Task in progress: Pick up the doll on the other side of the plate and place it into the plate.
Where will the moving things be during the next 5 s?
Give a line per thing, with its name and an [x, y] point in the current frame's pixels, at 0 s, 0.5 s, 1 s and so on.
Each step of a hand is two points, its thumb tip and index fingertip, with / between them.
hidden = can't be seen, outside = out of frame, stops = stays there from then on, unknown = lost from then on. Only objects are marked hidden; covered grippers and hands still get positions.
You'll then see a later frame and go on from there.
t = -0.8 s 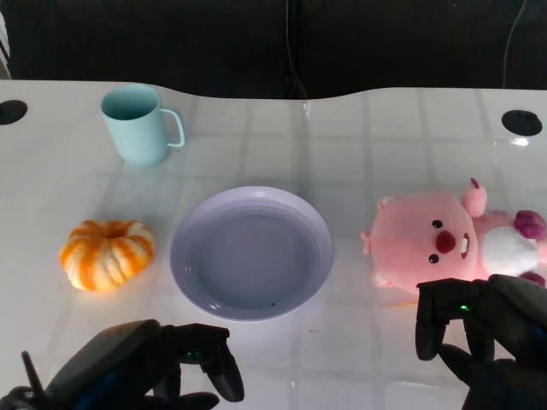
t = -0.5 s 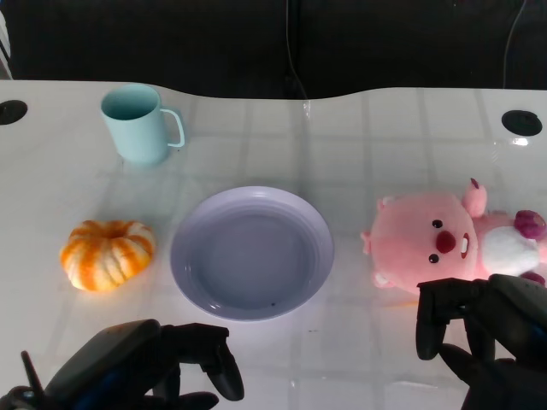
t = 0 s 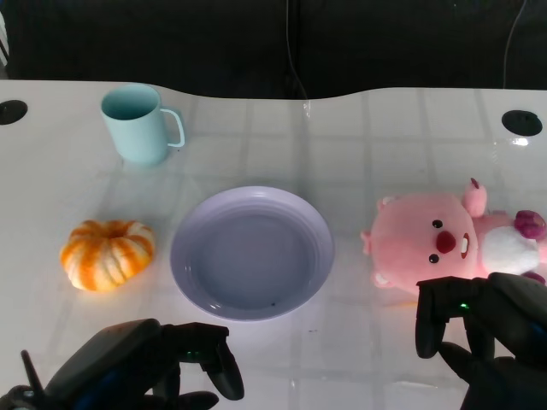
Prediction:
pink plush doll: [458, 245] [458, 245] [458, 245] [458, 245] [458, 245] [456, 238] [453, 231] [431, 233] [395, 235] [329, 231] [273, 231]
left robot hand: [215, 397]/[237, 396] [215, 398]/[237, 396] [214, 403]/[235, 401] [214, 404]/[235, 402] [217, 408]/[240, 408] [219, 408]/[243, 408] [222, 408]/[245, 408] [218, 408]/[241, 408] [217, 408]/[240, 408] [223, 408]/[247, 408] [229, 408]/[253, 408]
right robot hand: [441, 345]/[425, 354] [438, 322]/[406, 303] [453, 304]/[442, 222] [467, 292]/[467, 190] [474, 284]/[478, 202] [472, 274]/[474, 206] [470, 265]/[470, 209] [451, 257]/[449, 210] [417, 249]/[412, 207] [356, 239]/[348, 199] [302, 236]/[291, 190]

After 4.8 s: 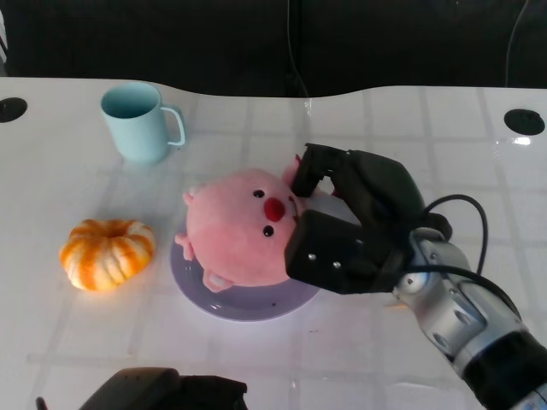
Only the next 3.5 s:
pink plush doll: [278, 229] [265, 235] [253, 241] [248, 243] stops
right robot hand: [308, 231]/[299, 192] [293, 245]/[279, 188] [278, 259]/[259, 184] [284, 269]/[265, 177] [317, 283]/[298, 195] [381, 314]/[356, 272] [432, 350]/[403, 352] [445, 360]/[420, 370]

